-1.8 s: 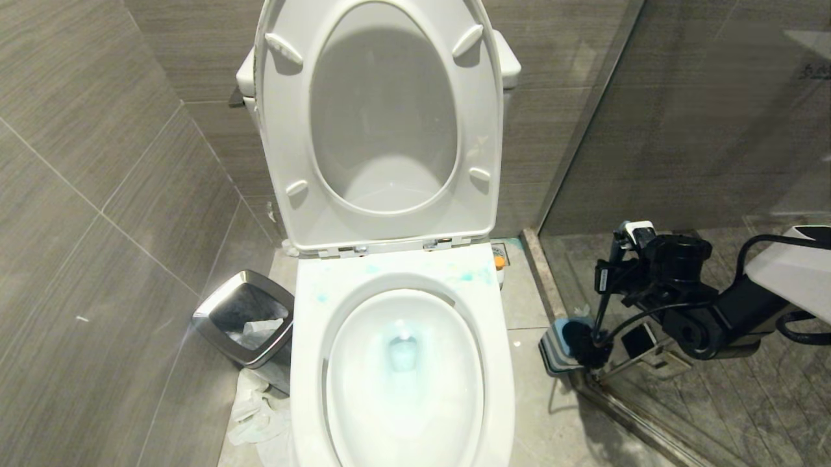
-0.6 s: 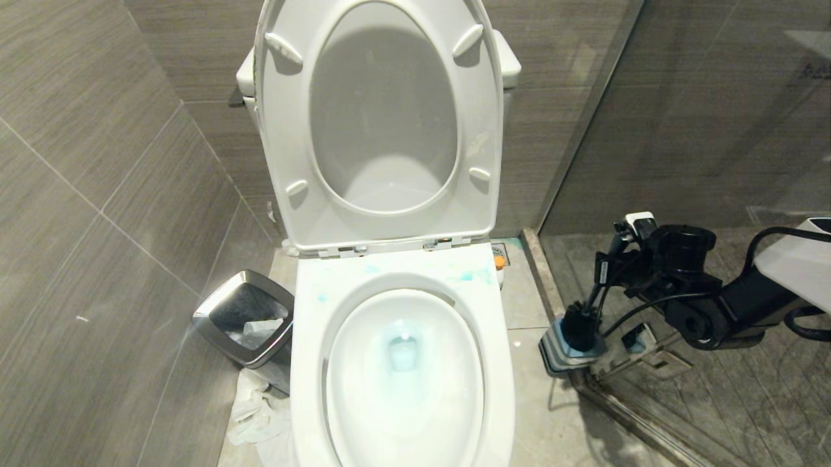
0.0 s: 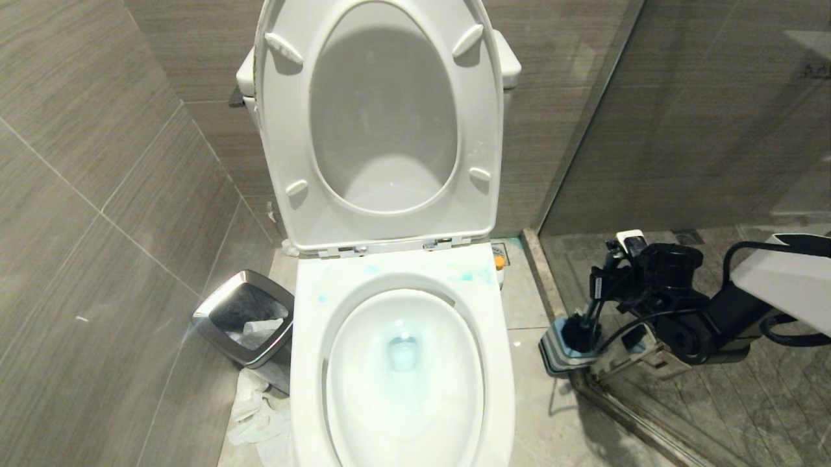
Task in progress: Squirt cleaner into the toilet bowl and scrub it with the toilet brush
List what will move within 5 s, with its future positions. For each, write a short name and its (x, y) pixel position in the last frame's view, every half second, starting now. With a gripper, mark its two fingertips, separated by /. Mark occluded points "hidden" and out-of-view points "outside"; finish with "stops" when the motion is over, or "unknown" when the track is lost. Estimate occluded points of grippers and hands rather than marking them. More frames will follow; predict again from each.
blue-handled toilet brush: (595, 302) (595, 313) (599, 317) stops
robot's right gripper: (597, 269)/(605, 269) (595, 289)/(603, 288) (588, 299)/(613, 295) (584, 306)/(625, 299) (601, 328)/(652, 318) (632, 288)/(697, 277) (702, 254)/(734, 249) (794, 296)/(796, 296) outside outside outside

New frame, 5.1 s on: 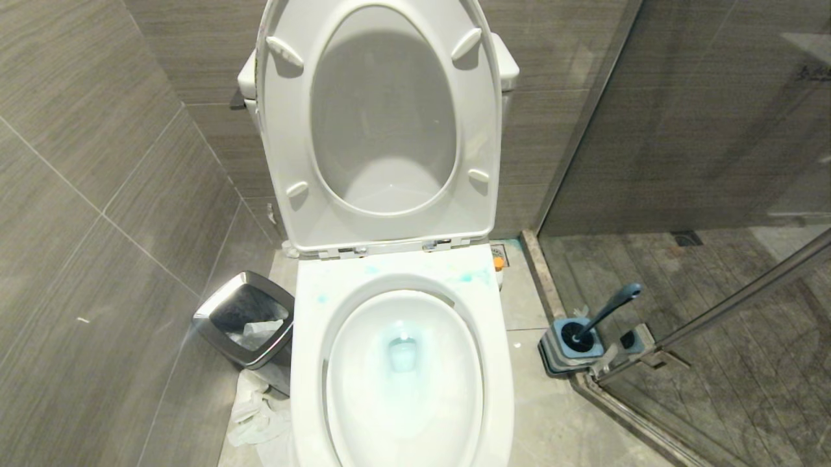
robot's left gripper: outside outside outside outside outside (54, 58)/(57, 58) (122, 65)/(124, 65) (148, 39)/(149, 39) (197, 45)/(199, 45) (208, 58)/(210, 58) (232, 83)/(234, 83)

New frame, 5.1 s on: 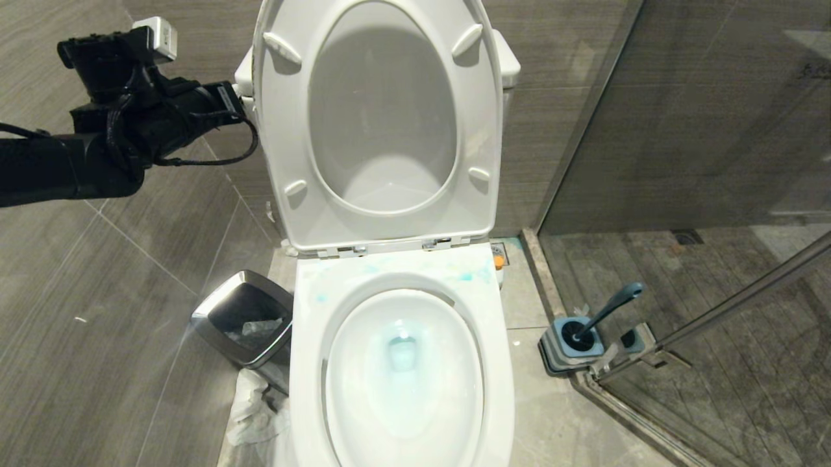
robot's left gripper: (236, 88)/(237, 88) (245, 101)/(247, 101) (250, 125)/(251, 125) (252, 143)/(253, 143) (254, 141)/(255, 141) (243, 125)/(244, 125) (218, 87)/(219, 86) (187, 42)/(188, 42) (170, 60)/(172, 59) (171, 45)/(173, 44) outside

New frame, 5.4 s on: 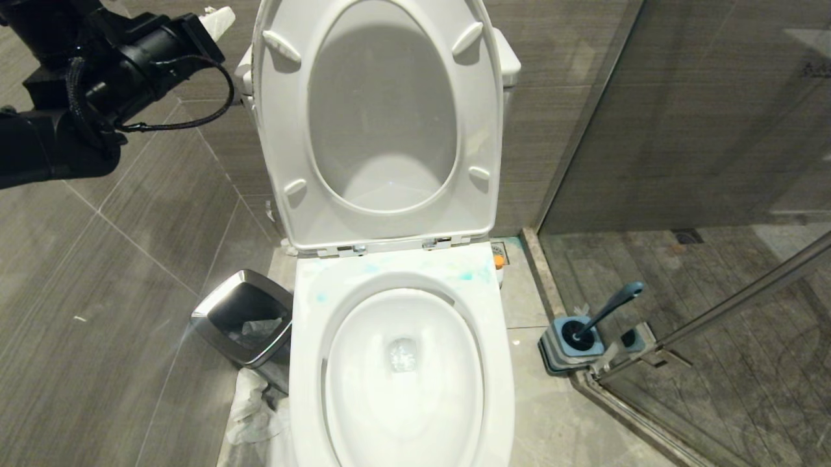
robot's left gripper: (232, 18)/(233, 17) (259, 37)/(260, 37) (277, 43)/(278, 43) (278, 54)/(279, 54) (269, 80)/(270, 79) (248, 122)/(249, 121) (229, 118)/(229, 117) (219, 26)/(220, 25) (244, 41)/(244, 40) (266, 56)/(267, 55) (277, 56)/(278, 55)

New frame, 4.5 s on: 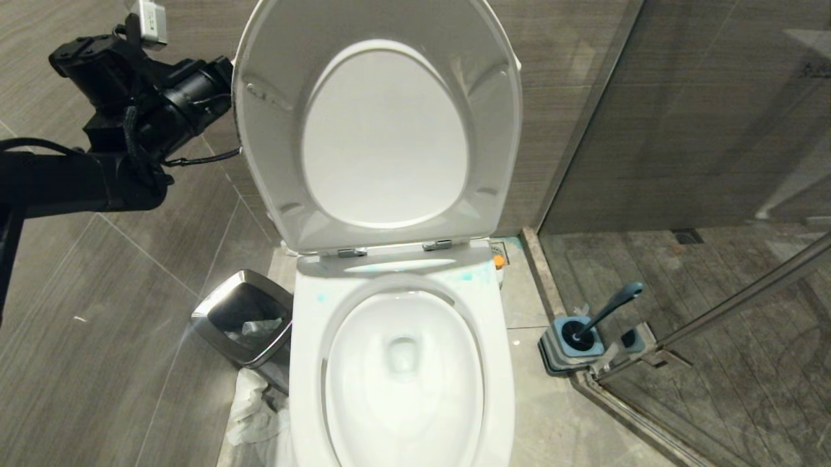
white toilet seat ring: (379, 113) (379, 114) (379, 118) (379, 129) (380, 145) (384, 186) (387, 223) (390, 254) (392, 285) (393, 311) (397, 338)
white toilet lid: (378, 106) (378, 107) (378, 108) (378, 109) (378, 110) (378, 112) (378, 119) (379, 128) (380, 136) (389, 241) (395, 321)
robot's left gripper: (265, 55)/(265, 55) (278, 57)/(279, 56) (268, 80)/(269, 80) (248, 111)/(248, 111) (238, 140)/(238, 140) (230, 149)/(230, 149) (208, 77)/(208, 77) (259, 93)/(259, 93) (283, 143)/(284, 143) (287, 245)/(287, 245) (285, 299)/(286, 299)

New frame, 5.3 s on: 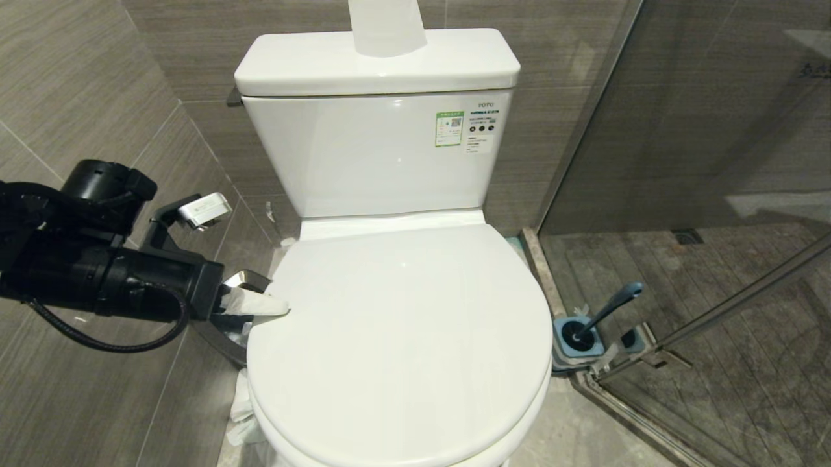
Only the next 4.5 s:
metal flush lever: (235, 97) (242, 107) (250, 116) (255, 123) stops
white toilet seat ring: (399, 355) (400, 355) (401, 354) (401, 355) (401, 357) (402, 363) (403, 374) (404, 383) (404, 388) (404, 393)
white toilet lid: (397, 344) (399, 341) (400, 339) (401, 338) (401, 341) (402, 350) (403, 365) (404, 377) (404, 383) (404, 388)
robot's left gripper: (283, 313)/(283, 312) (278, 315)/(279, 315) (272, 317)/(273, 317) (269, 315)/(269, 315) (261, 269)/(262, 270) (299, 308)/(300, 309) (318, 348)/(319, 348) (335, 349)/(337, 349) (348, 346)/(350, 346) (353, 360)/(354, 359)

